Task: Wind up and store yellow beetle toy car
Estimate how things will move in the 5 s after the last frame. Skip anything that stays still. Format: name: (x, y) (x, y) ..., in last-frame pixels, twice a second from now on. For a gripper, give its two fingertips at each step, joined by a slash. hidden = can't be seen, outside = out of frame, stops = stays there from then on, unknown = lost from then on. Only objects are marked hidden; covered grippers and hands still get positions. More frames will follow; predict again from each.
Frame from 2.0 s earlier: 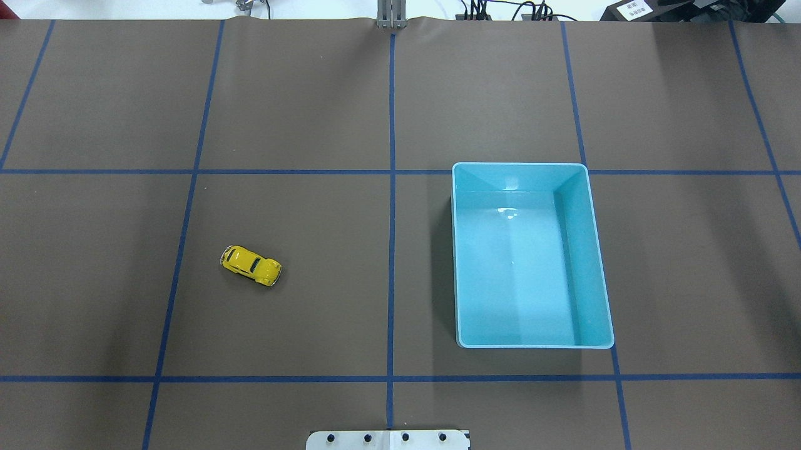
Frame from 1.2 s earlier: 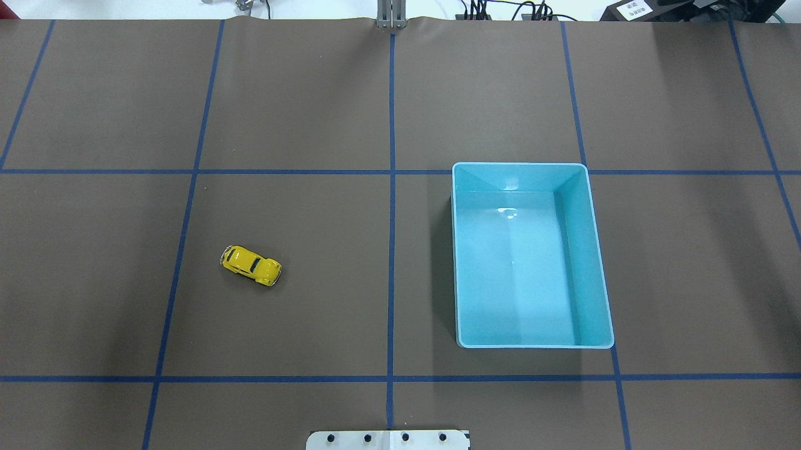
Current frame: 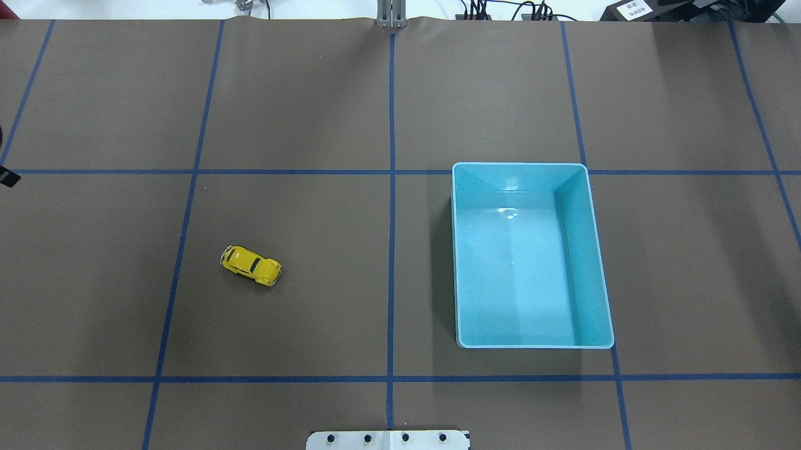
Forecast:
robot's left gripper: outside/(20, 184) (104, 175)/(131, 210) (170, 183)/(188, 226) (212, 193)/(211, 242) (250, 207)/(237, 253) (269, 244)/(254, 289) (270, 252)/(255, 298) (271, 252)/(255, 297) stops

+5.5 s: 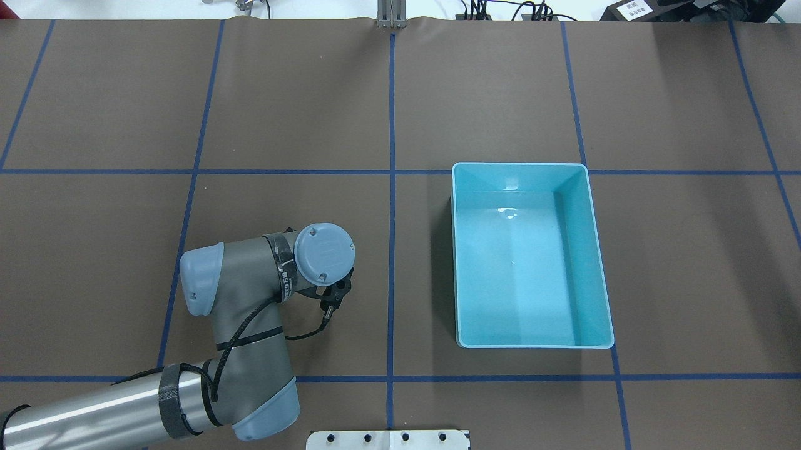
yellow beetle toy car: hidden hidden hidden (213, 188) (208, 195) (208, 203) (213, 207) (215, 212) (200, 220) (190, 216) (192, 215)
robot's left gripper: (276, 258)/(262, 287) (274, 245)/(264, 269) (242, 189)/(235, 214) (223, 176)/(218, 201) (223, 190)/(218, 215) (225, 196)/(220, 220) (236, 198)/(231, 222) (236, 204)/(228, 227) (219, 215)/(212, 238) (210, 208)/(203, 232) (213, 208)/(206, 231)

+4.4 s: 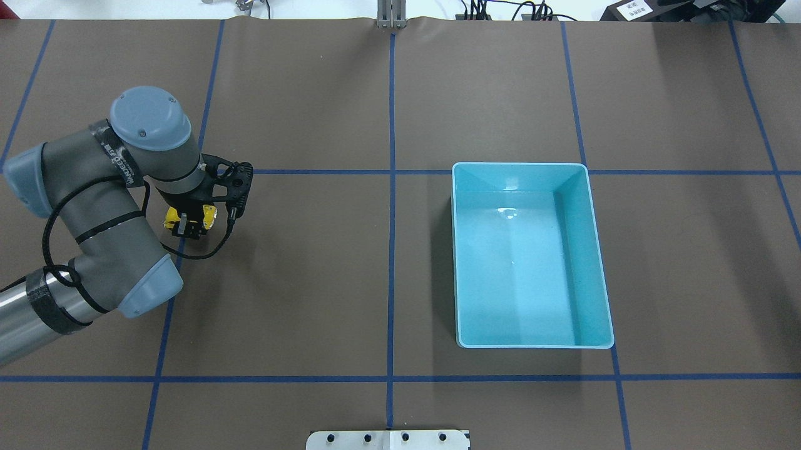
yellow beetle toy car: (190, 216) (191, 215) (196, 214) (195, 214) (196, 214) (196, 213) (196, 212) (193, 213) (187, 216) (180, 217) (172, 217)

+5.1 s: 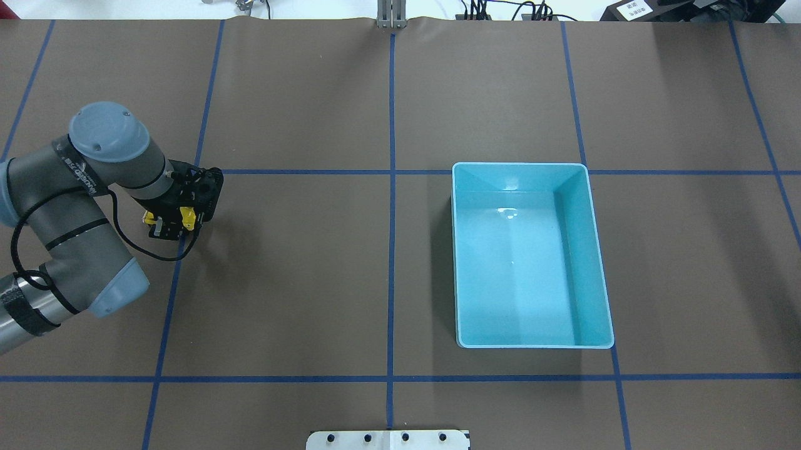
yellow beetle toy car: (170, 216) (162, 216) (157, 217) (151, 217) (144, 219) (138, 220) (135, 221) stops
robot's left gripper: (194, 210)/(187, 232) (187, 210)/(179, 232) (182, 210)/(175, 232) (178, 210)/(170, 232) (171, 212)/(163, 235) (166, 214)/(158, 236) (163, 216)/(155, 238) (161, 214)/(152, 236) (159, 213)/(151, 235) (156, 214)/(147, 236) (152, 215)/(144, 238)

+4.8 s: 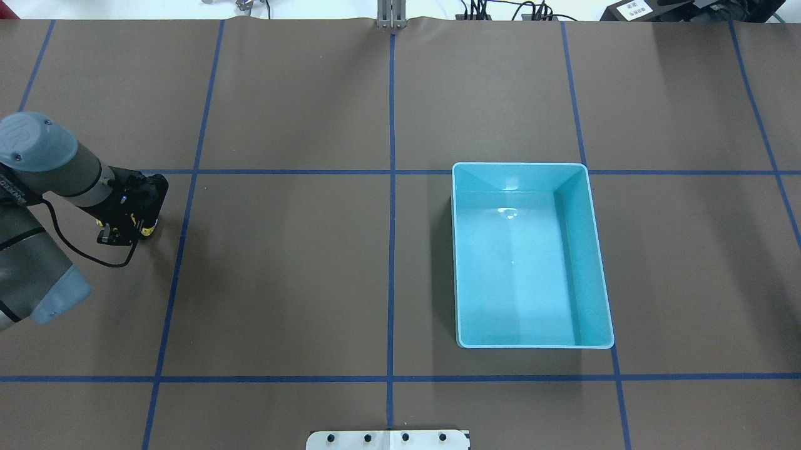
yellow beetle toy car: (126, 222) (136, 223) (182, 233) (273, 253) (335, 267) (397, 281) (419, 286) stops
robot's left gripper: (153, 215)/(144, 237) (152, 214)/(143, 237) (151, 200)/(135, 241) (150, 199)/(135, 240) (123, 177)/(113, 219) (55, 157)/(74, 193) outside/(13, 165) outside outside outside outside
robot's right gripper: outside outside outside outside outside outside outside outside (675, 124)/(724, 104) (525, 175)/(561, 133) (439, 246)/(459, 192)

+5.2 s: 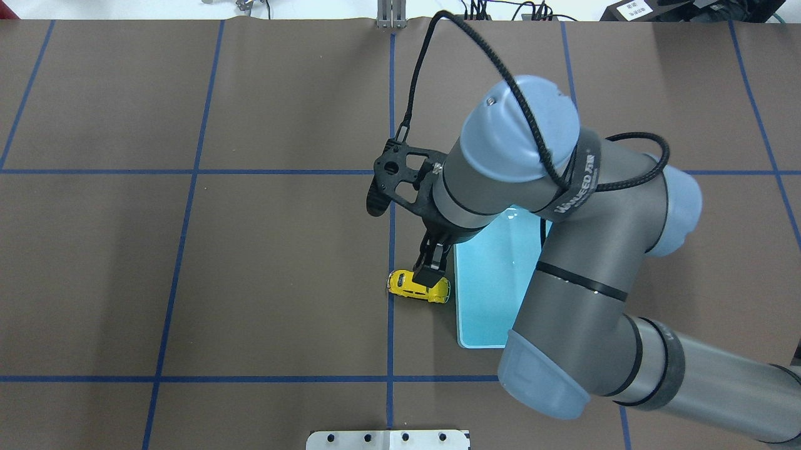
yellow beetle toy car: (419, 286) (419, 286) (419, 286) (419, 286) (419, 286) (409, 284) (386, 269) (394, 195) (506, 189) (518, 230) (517, 251)
robot's right gripper: (420, 268)/(436, 213) (416, 307)/(423, 253) (416, 303)/(421, 254) (413, 300)/(417, 253) (415, 300)/(419, 255) (412, 290)/(414, 268) (377, 284)/(379, 260) (388, 207)/(391, 179) (506, 200)/(502, 172) (521, 241)/(516, 216) (512, 261)/(508, 238)

